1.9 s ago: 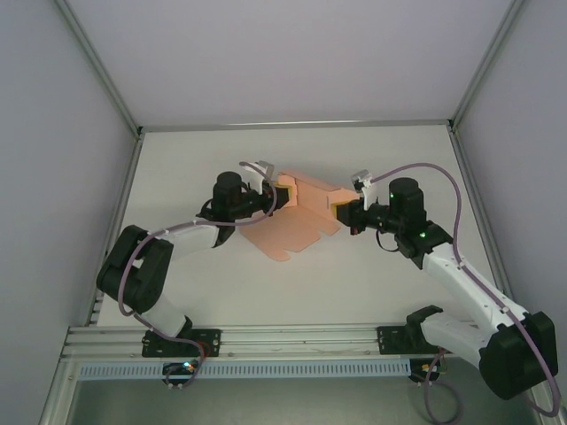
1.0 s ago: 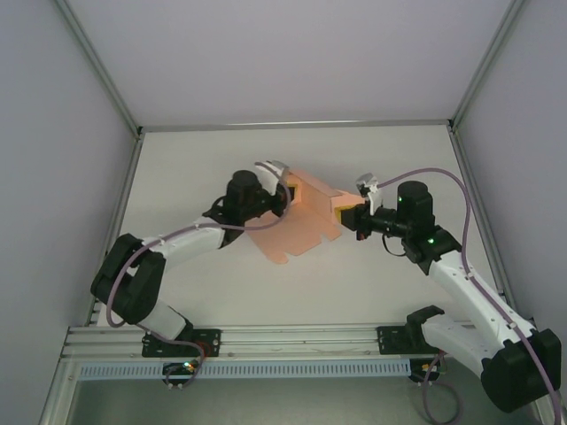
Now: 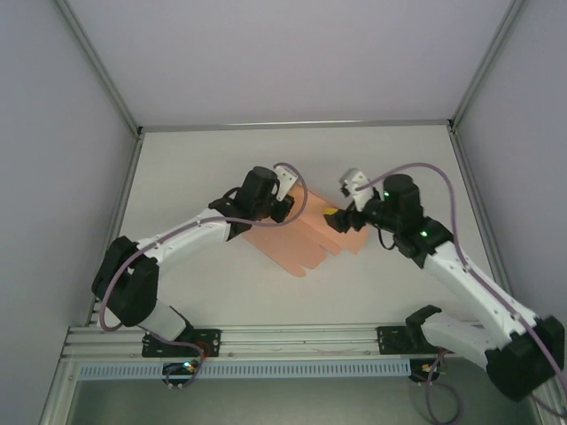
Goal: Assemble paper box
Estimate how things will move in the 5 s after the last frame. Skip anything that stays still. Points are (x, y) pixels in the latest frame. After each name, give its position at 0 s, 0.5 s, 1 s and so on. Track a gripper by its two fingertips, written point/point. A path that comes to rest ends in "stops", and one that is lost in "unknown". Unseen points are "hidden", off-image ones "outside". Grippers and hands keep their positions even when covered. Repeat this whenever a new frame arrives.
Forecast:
salmon paper box blank: (301, 230) (300, 244) (300, 251) (302, 250) (302, 245) (302, 242) (301, 244) (299, 245) (299, 245) stops
robot's left gripper: (291, 195)/(291, 195) (280, 218)/(280, 218) (279, 219)/(285, 222) (285, 217)/(290, 220) (288, 213)/(288, 214) (289, 214)/(289, 214) (281, 216)/(281, 216) (281, 216)/(281, 217) (280, 220)/(282, 221) (282, 217)/(288, 220) (285, 215)/(292, 219)
robot's right gripper: (325, 208)/(343, 186) (309, 220)/(313, 213) (312, 213)/(312, 213) (313, 213)/(314, 212) (312, 217)/(324, 194) (325, 208)/(331, 195) (333, 214)/(344, 194) (309, 210)/(315, 193) (307, 205)/(307, 205) stops

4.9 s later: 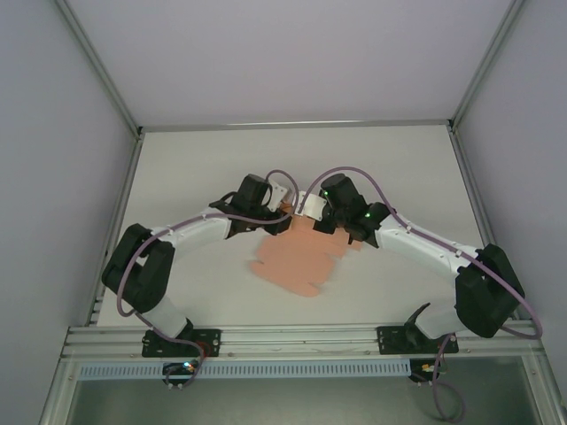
salmon paper box blank: (303, 248) (301, 247) (299, 247) (297, 246) (299, 248) (300, 249) (299, 237) (294, 240) (292, 248) (291, 251) (291, 253)
robot's left gripper: (285, 215)/(291, 219) (284, 214)/(290, 218) (282, 207)/(283, 208) (274, 209)/(287, 215) (275, 210)/(285, 216) (285, 211)/(286, 212) (280, 197)/(281, 197) (273, 198)/(274, 198) (267, 211)/(268, 211) (280, 212)/(281, 213) (280, 212)/(282, 213)
robot's right gripper: (309, 208)/(309, 207) (308, 209)/(308, 208) (308, 205)/(308, 205) (309, 207)/(310, 206) (309, 209)/(309, 209) (312, 210)/(312, 210) (310, 200)/(310, 200) (304, 199)/(304, 198) (297, 214)/(306, 199) (294, 188)/(310, 174) (281, 206)/(295, 194)

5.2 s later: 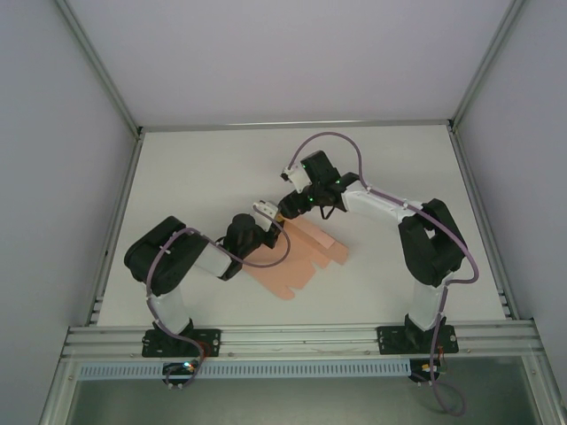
salmon paper box blank: (291, 253) (289, 241) (287, 229) (285, 218) (282, 216) (279, 213) (277, 216) (274, 219) stops
robot's left gripper: (279, 213)/(283, 215) (278, 211)/(279, 211) (279, 207)/(280, 208) (260, 187)/(261, 187) (266, 188)/(267, 188) (265, 184)/(265, 184) (263, 181)/(264, 181) (263, 186)/(266, 186) (256, 186)/(266, 187) (262, 190)/(272, 192) (259, 185)/(270, 189)
robot's right gripper: (282, 208)/(296, 196) (282, 206)/(297, 195) (296, 202)/(317, 193) (340, 206)/(364, 195) (321, 200)/(330, 193) (319, 196)/(319, 196) (319, 194)/(319, 194) (316, 198)/(317, 198) (312, 202)/(312, 202) stops

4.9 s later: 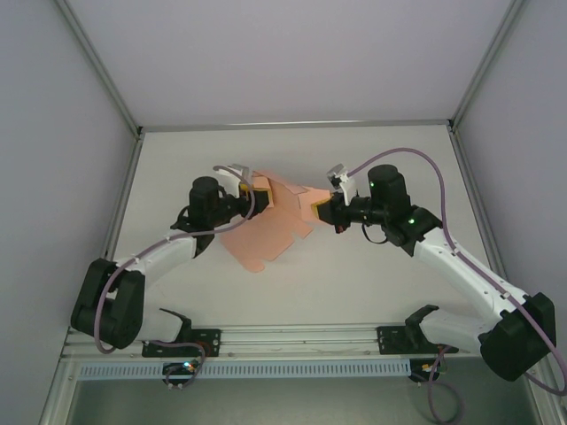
salmon paper box blank: (270, 218) (270, 218) (273, 218) (278, 224) (283, 233) (289, 242) (291, 247) (284, 253) (281, 254) (285, 251) (281, 240)
robot's left gripper: (259, 185)/(270, 189) (267, 189)/(277, 194) (267, 189)/(267, 189) (261, 204)/(261, 204) (269, 211)/(269, 211) (276, 214)/(276, 214) (277, 215)/(277, 215) (272, 218)/(279, 222) (275, 218)/(281, 222) (282, 219)/(282, 219) (276, 205)/(276, 205)
robot's right gripper: (313, 205)/(313, 205) (312, 208)/(312, 208) (316, 210)/(326, 200) (316, 204)/(333, 181) (290, 212)/(295, 197) (290, 208)/(300, 191) (284, 192)/(296, 180) (286, 205)/(295, 196) (285, 213)/(294, 203) (282, 211)/(290, 202) (311, 213)/(329, 199)

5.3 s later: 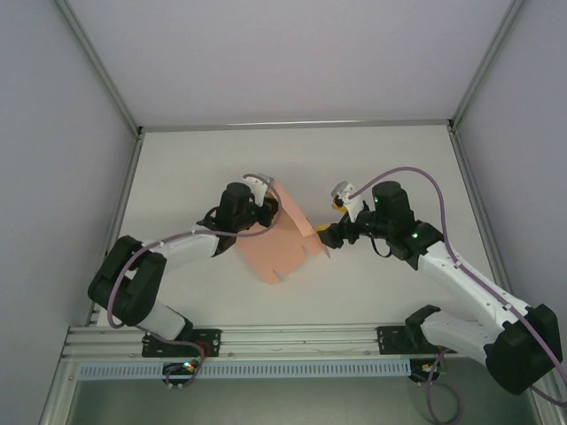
robot's left gripper: (277, 197)/(277, 197) (266, 203)/(266, 203) (270, 201)/(270, 201) (266, 195)/(272, 196) (269, 190)/(277, 194) (273, 195)/(277, 200) (269, 192)/(277, 206) (254, 195)/(268, 210) (261, 194)/(270, 204) (266, 190)/(272, 199) (270, 192)/(275, 202)
robot's right gripper: (316, 228)/(332, 205) (317, 221)/(336, 196) (313, 216)/(326, 205) (310, 212)/(311, 212) (307, 220)/(308, 220) (307, 225)/(307, 224) (311, 222)/(312, 221) stops

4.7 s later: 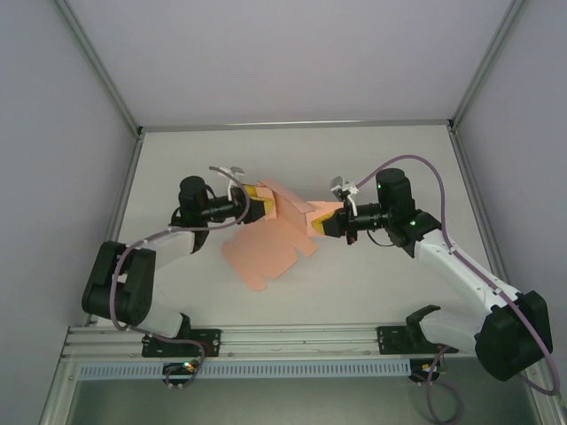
salmon paper box blank: (274, 232) (274, 232) (274, 232) (275, 226) (285, 215) (283, 220) (287, 232) (291, 243) (291, 250) stops
robot's left gripper: (267, 191)/(273, 200) (271, 193)/(276, 202) (274, 194)/(278, 199) (274, 191)/(275, 192) (276, 179)/(277, 179) (256, 190)/(257, 190) (271, 192)/(271, 192) (281, 210)/(281, 211) (281, 210)/(284, 212) (278, 218)/(280, 219) (280, 217)/(281, 217)
robot's right gripper: (313, 222)/(313, 222) (313, 223)/(313, 222) (313, 223)/(313, 222) (314, 219)/(314, 218) (317, 207)/(318, 206) (315, 214)/(329, 197) (302, 201)/(317, 178) (305, 185)/(325, 172) (287, 203)/(304, 193) (284, 210)/(301, 200) (288, 196)/(307, 189)

